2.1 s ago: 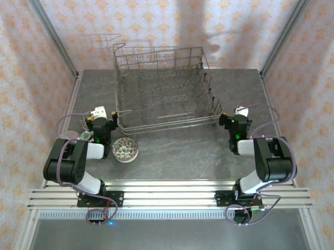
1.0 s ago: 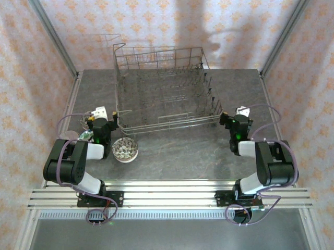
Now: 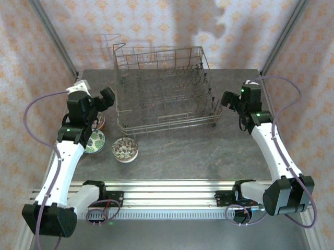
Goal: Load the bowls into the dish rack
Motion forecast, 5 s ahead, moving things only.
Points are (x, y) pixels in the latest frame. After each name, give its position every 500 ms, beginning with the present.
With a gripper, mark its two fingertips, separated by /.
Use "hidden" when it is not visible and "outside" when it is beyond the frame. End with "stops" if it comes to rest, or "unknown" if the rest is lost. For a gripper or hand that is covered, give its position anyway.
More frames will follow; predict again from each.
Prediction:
wire dish rack: (165, 90) (169, 91) (173, 92) (177, 93) (182, 95) (187, 96) (187, 96) (193, 99) (201, 102) (207, 104) (207, 104)
robot's left gripper: (90, 98)/(108, 90) (113, 107)/(129, 101) (124, 110)/(141, 107) (140, 117)/(158, 118) (153, 122)/(171, 126) (133, 104)/(152, 104) (144, 97)/(160, 96) (156, 109)/(173, 110) (176, 120)/(193, 122) (161, 111)/(180, 115) (103, 125)/(124, 121)
robot's right gripper: (228, 97)/(247, 103) (218, 103)/(237, 107) (217, 105)/(235, 109) (233, 106)/(249, 111) (244, 99)/(263, 106) (238, 109)/(256, 118) (232, 111)/(250, 119) (235, 103)/(250, 114) (249, 101)/(266, 112) (253, 99)/(271, 110) (240, 99)/(259, 107)

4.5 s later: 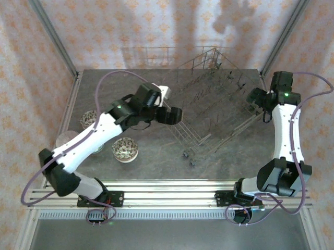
black floral patterned bowl: (125, 148) (125, 148) (125, 148) (125, 148) (126, 148) (127, 148) (128, 148) (130, 147) (130, 146) (130, 142) (130, 132)
robot's left gripper: (161, 111)/(179, 114) (102, 126)/(124, 121) (102, 155)/(118, 150) (111, 154)/(121, 151) (114, 153)/(121, 150) (113, 151)/(123, 147) (115, 150)/(121, 148) (118, 149)/(119, 148) (118, 148)/(118, 148) (117, 147)/(117, 146) (117, 133)/(117, 133)
robot's right gripper: (253, 99)/(271, 110) (240, 99)/(259, 107) (236, 101)/(254, 108) (234, 101)/(251, 108) (232, 101)/(249, 108) (230, 101)/(247, 108) (230, 101)/(246, 108) (230, 101)/(246, 108) (229, 101)/(246, 108) (227, 102)/(243, 108) (213, 88)/(228, 91)

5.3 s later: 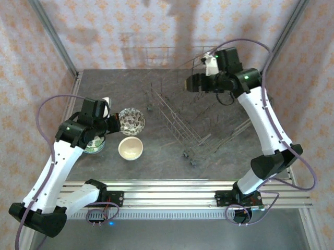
black floral patterned bowl: (131, 122) (136, 114) (142, 110) (145, 110) (148, 106) (152, 101) (190, 82) hidden hidden hidden hidden
robot's left gripper: (118, 122)/(118, 122) (124, 112)/(124, 112) (129, 109)/(129, 108) (132, 110)/(132, 110) (133, 108)/(134, 107) (125, 101)/(138, 98) (120, 104)/(135, 99) (124, 90)/(138, 84) (125, 87)/(138, 83) (126, 89)/(139, 84) (125, 89)/(138, 85)
robot's right gripper: (188, 86)/(201, 86) (155, 104)/(166, 101) (151, 109)/(159, 107) (152, 107)/(157, 106) (156, 105)/(157, 105) (163, 100)/(163, 100) (200, 74)/(200, 74) (248, 73)/(248, 73) (257, 82)/(257, 82) (257, 79)/(257, 79) (253, 82)/(253, 82)

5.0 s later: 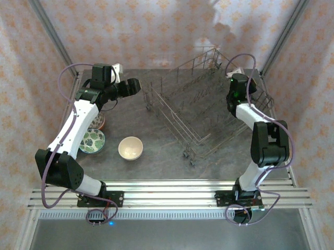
cream bowl: (130, 148) (130, 148) (130, 148) (130, 148) (130, 148) (130, 148) (131, 140) (133, 126) (134, 112) (146, 90) (163, 77)
robot's left gripper: (125, 89)/(138, 85) (125, 90)/(138, 86) (124, 93)/(137, 89) (116, 100)/(129, 95) (108, 127)/(122, 121) (113, 148)/(124, 143) (121, 149)/(128, 146) (126, 149)/(127, 148) (126, 125)/(126, 125) (134, 89)/(134, 89) (155, 75)/(155, 75)
robot's right gripper: (253, 82)/(253, 82) (249, 84)/(249, 84) (246, 91)/(252, 86) (243, 95)/(256, 86) (241, 96)/(258, 88) (239, 94)/(258, 88) (239, 94)/(258, 88) (239, 93)/(257, 86) (234, 75)/(253, 70) (211, 64)/(224, 61) (185, 68)/(195, 65)

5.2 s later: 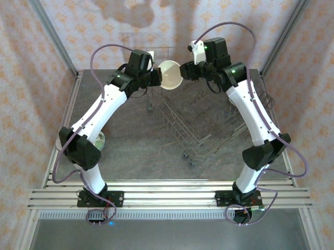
cream bowl: (170, 75) (173, 70) (173, 71) (177, 71) (181, 70) (202, 71) hidden hidden (238, 89) (240, 92) (239, 93)
robot's left gripper: (159, 76)/(159, 76) (163, 71)/(163, 71) (162, 73)/(163, 73) (165, 75)/(169, 74) (163, 73)/(175, 72) (143, 76)/(155, 74) (128, 88)/(140, 84) (128, 88)/(140, 84) (128, 88)/(140, 84) (130, 88)/(141, 84) (131, 89)/(142, 85)
robot's right gripper: (182, 69)/(190, 67) (181, 70)/(187, 68) (183, 70)/(185, 69) (189, 68)/(190, 68) (194, 68)/(194, 68) (215, 69)/(215, 69) (241, 84)/(241, 84) (243, 85)/(243, 85) (244, 82)/(244, 82) (244, 86)/(244, 86) (243, 86)/(243, 86)

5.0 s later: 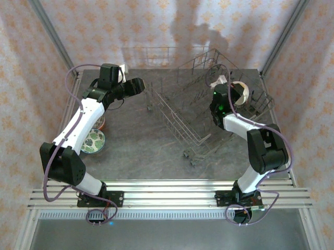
wire dish rack: (207, 104) (207, 104) (207, 104) (207, 104) (207, 104) (207, 104) (207, 104) (208, 104) (210, 104) (214, 107) (216, 107)
black floral patterned bowl: hidden hidden hidden hidden (241, 98) (241, 98) (241, 98) (241, 98) (243, 98) (248, 101) (250, 101)
robot's right gripper: (243, 86)/(243, 86) (242, 86)/(242, 86) (241, 86)/(241, 86) (241, 85)/(241, 85) (240, 84)/(240, 84) (240, 81)/(240, 81) (240, 86)/(240, 86) (242, 86)/(242, 86) (242, 88)/(242, 88) (243, 94)/(243, 94) (245, 89)/(245, 89)

